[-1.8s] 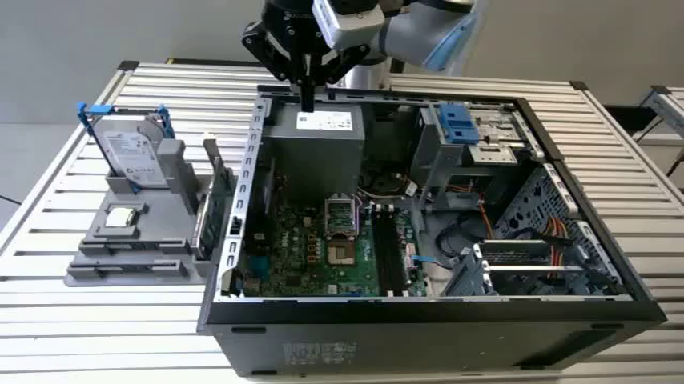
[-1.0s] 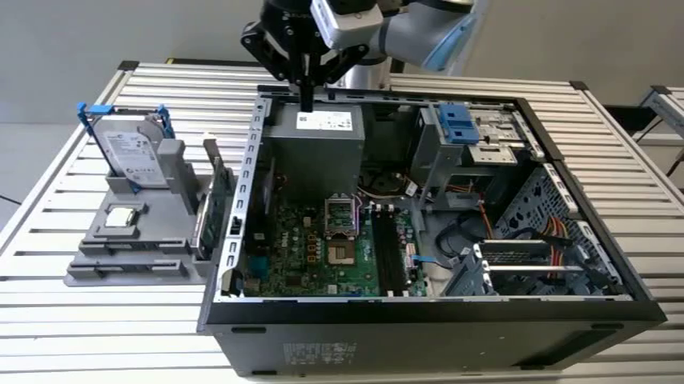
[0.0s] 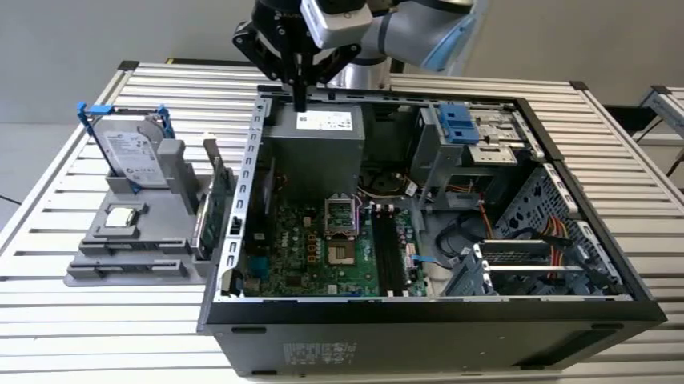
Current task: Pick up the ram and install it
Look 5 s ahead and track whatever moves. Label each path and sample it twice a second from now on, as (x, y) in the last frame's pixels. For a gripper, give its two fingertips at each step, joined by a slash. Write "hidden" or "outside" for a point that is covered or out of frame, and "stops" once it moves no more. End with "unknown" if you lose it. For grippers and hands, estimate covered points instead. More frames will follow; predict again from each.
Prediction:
gripper: (302, 108)/(302, 108) (300, 108)/(300, 108) (296, 107)/(296, 107) (292, 107)/(292, 107) (287, 107)/(287, 107) (283, 107)/(283, 107) (280, 107)/(280, 107) (278, 107)/(278, 107) (277, 107)/(277, 107) (273, 107)/(273, 107) (269, 107)/(269, 107)

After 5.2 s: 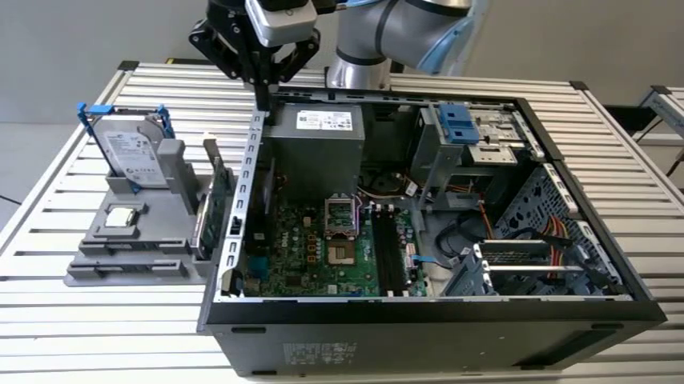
gripper: (267, 107)/(267, 107) (262, 107)/(262, 107) (257, 106)/(257, 106) (252, 106)/(252, 106) (248, 106)/(248, 106) (244, 106)/(244, 106) (239, 106)/(239, 106) (235, 106)/(235, 106) (229, 106)/(229, 106) (223, 105)/(223, 105) (217, 105)/(217, 105)

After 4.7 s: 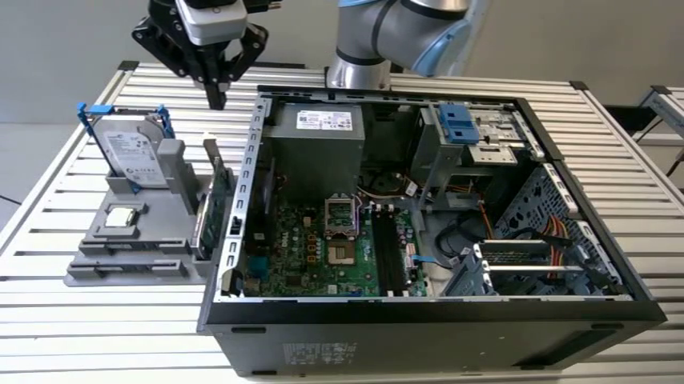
gripper: (220, 105)/(220, 105) (215, 105)/(215, 105) (210, 105)/(210, 105) (206, 105)/(206, 105) (201, 105)/(201, 105) (196, 105)/(196, 105) (191, 105)/(191, 105) (186, 105)/(186, 105) (181, 104)/(181, 104) (176, 104)/(176, 104) (172, 104)/(172, 104)

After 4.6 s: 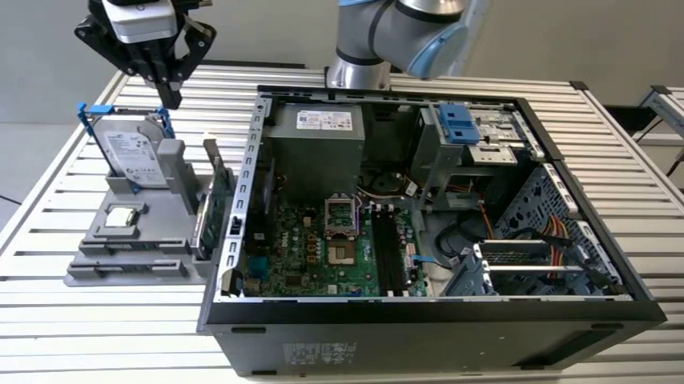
gripper: (175, 104)/(175, 104) (171, 104)/(171, 104) (166, 104)/(166, 104) (162, 105)/(162, 105) (158, 105)/(158, 105) (154, 105)/(154, 105) (150, 105)/(150, 105) (146, 105)/(146, 105) (141, 105)/(141, 105) (136, 104)/(136, 104) (129, 104)/(129, 104)

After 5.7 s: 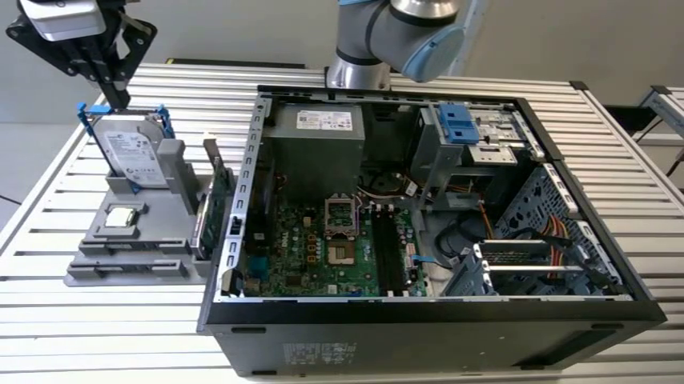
gripper: (122, 104)/(122, 104) (117, 104)/(117, 104) (113, 104)/(113, 104) (109, 104)/(109, 104) (105, 104)/(105, 104) (102, 104)/(102, 104) (101, 104)/(101, 104) (101, 104)/(101, 104) (99, 106)/(99, 106) (98, 109)/(98, 109) (96, 111)/(96, 111)

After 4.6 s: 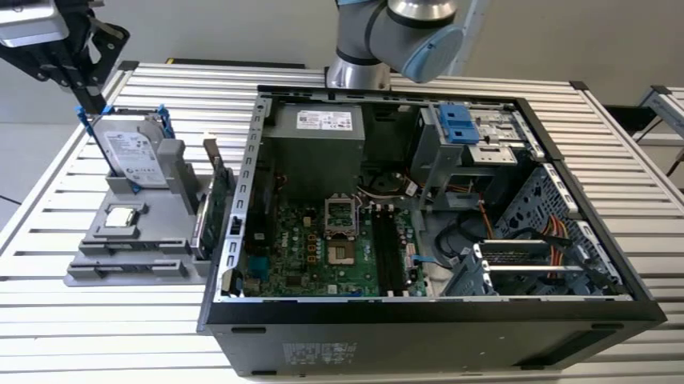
gripper: (98, 109)/(98, 109) (96, 112)/(96, 112) (94, 114)/(94, 114) (93, 117)/(93, 117) (91, 119)/(91, 119) (89, 122)/(89, 122) (87, 126)/(87, 126) (85, 129)/(85, 129) (83, 131)/(83, 131) (81, 134)/(81, 134) (79, 137)/(79, 137)

